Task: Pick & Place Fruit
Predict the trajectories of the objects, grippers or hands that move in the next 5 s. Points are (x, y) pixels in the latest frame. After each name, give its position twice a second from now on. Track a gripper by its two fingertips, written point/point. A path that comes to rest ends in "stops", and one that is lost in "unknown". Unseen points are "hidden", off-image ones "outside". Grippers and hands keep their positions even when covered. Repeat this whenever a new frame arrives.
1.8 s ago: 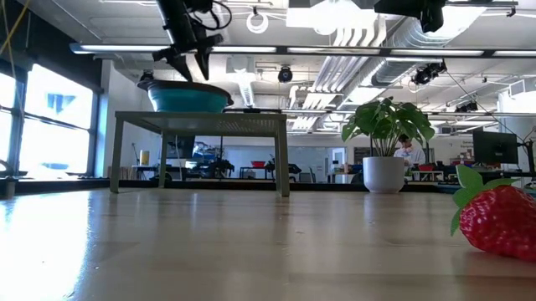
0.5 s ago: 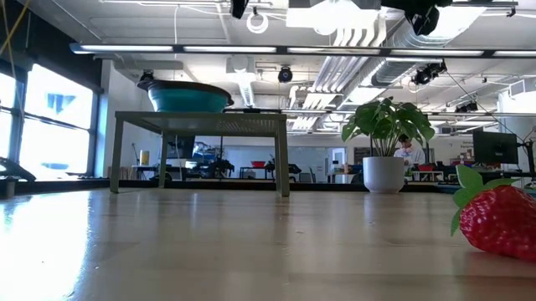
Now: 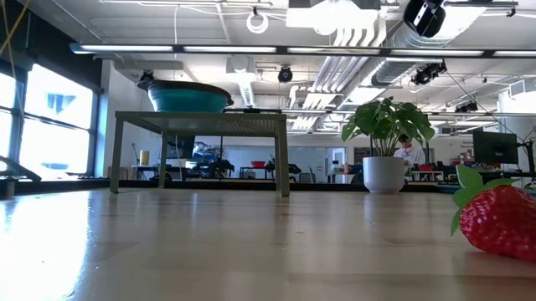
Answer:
robot's right gripper: outside (441, 46)/(441, 46) (480, 94)/(480, 94) (506, 129)/(503, 143) outside outside outside outside outside outside outside/(428, 26)

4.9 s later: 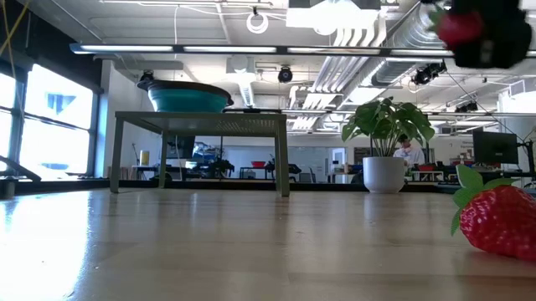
robot's right gripper: (456, 26)/(455, 52) outside outside outside outside outside outside outside outside outside outside

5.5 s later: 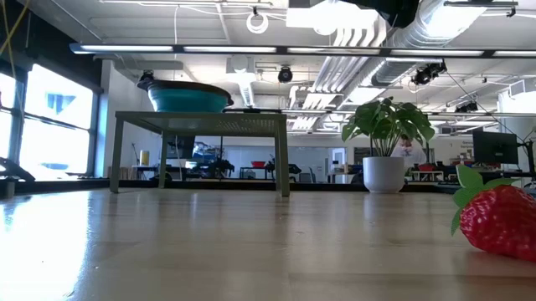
small red strawberry: hidden hidden (242, 35) (219, 59) (201, 78) hidden hidden hidden hidden hidden hidden
robot's left gripper: outside outside (252, 31)/(252, 31) (219, 63)/(219, 63) (205, 83)/(205, 83) (213, 95)/(213, 95) (213, 100)/(214, 100) (214, 87)/(219, 85) (223, 75)/(227, 73) (261, 53)/(261, 53) (288, 42)/(288, 42)
robot's right gripper: outside outside/(331, 13) (321, 20)/(329, 45) (318, 37)/(328, 55) (316, 31)/(326, 49) (318, 35)/(329, 52) (318, 36)/(329, 53) (318, 36)/(329, 52) (318, 34)/(329, 51) (328, 25)/(332, 42) (363, 0)/(361, 15)

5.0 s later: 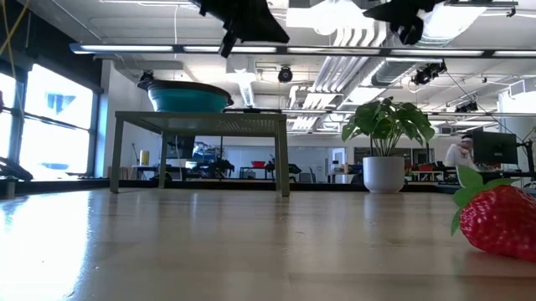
robot's left gripper: (288, 42)/(288, 42) outside outside outside outside outside outside outside stops
robot's right gripper: (363, 0)/(361, 15) outside outside outside outside outside outside/(532, 114) outside/(533, 134) outside/(531, 162) outside outside

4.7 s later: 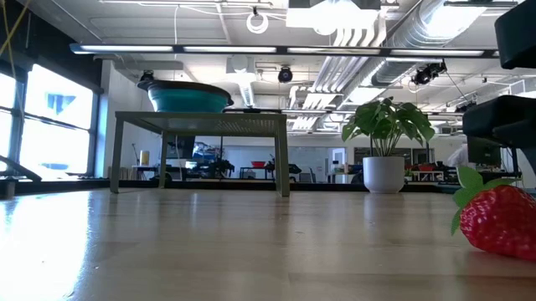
orange fruit: hidden hidden hidden (461, 59) (411, 23) hidden hidden hidden hidden hidden hidden
robot's left gripper: outside outside outside outside outside outside outside outside outside outside (269, 8)/outside
robot's right gripper: outside outside outside (534, 92)/(501, 104) (412, 28)/(404, 42) outside/(353, 1) outside outside outside outside outside

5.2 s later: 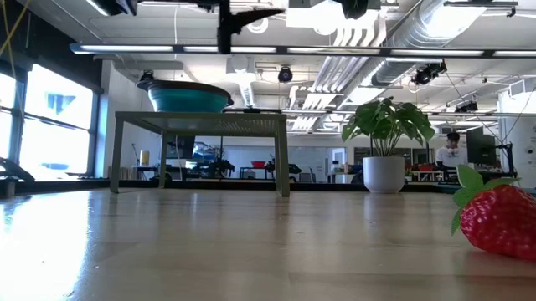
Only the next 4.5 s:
robot's left gripper: (284, 8)/outside outside (306, 4)/outside (312, 2)/outside outside outside outside outside outside outside

